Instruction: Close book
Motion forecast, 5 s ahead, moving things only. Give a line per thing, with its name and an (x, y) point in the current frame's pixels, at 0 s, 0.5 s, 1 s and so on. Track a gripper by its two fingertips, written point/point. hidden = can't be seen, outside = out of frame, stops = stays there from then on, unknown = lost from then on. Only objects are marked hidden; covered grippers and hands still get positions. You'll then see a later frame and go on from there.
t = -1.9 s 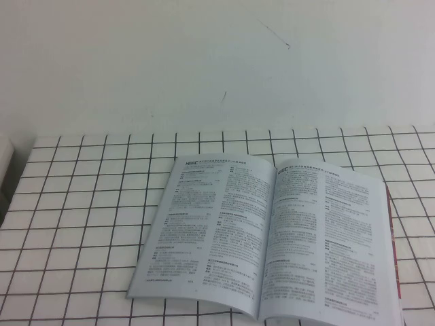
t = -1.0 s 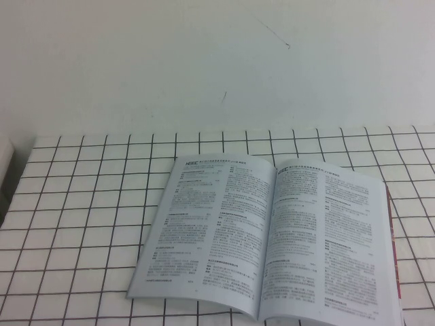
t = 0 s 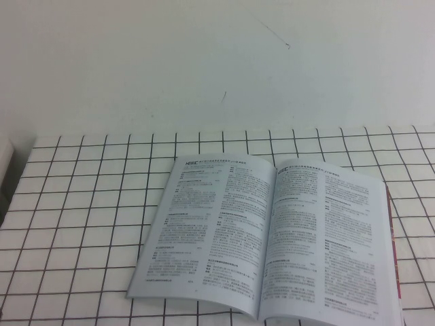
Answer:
white catalogue book: (268, 239) (268, 239) (268, 239) (268, 239) (268, 239) (268, 239) (268, 239) (270, 238) (279, 234) (305, 225) (319, 229)
left gripper: outside outside outside outside (118, 196)/(116, 210) (137, 202)/(135, 214) (156, 209)/(154, 218) (164, 212)/(162, 221) (179, 210)/(177, 219) (224, 198)/(223, 207) (256, 194)/(256, 203)
right gripper: outside outside outside outside (413, 221)/(416, 234) (369, 233)/(373, 244) (326, 244)/(330, 254) (317, 247)/(322, 256) (317, 247)/(322, 256) (328, 241)/(332, 251) (354, 229)/(360, 239)

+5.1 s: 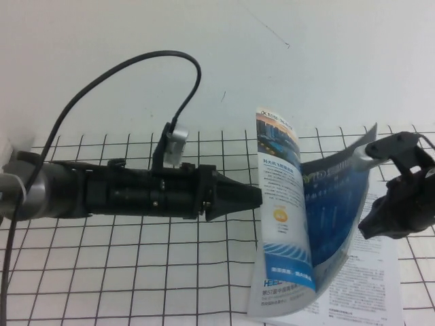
white catalogue book: (322, 230) (330, 247) stops
left gripper: (262, 193)/(262, 202) (290, 126)/(289, 137) (184, 109)/(179, 121) (78, 75)/(71, 148) outside outside outside outside outside outside outside

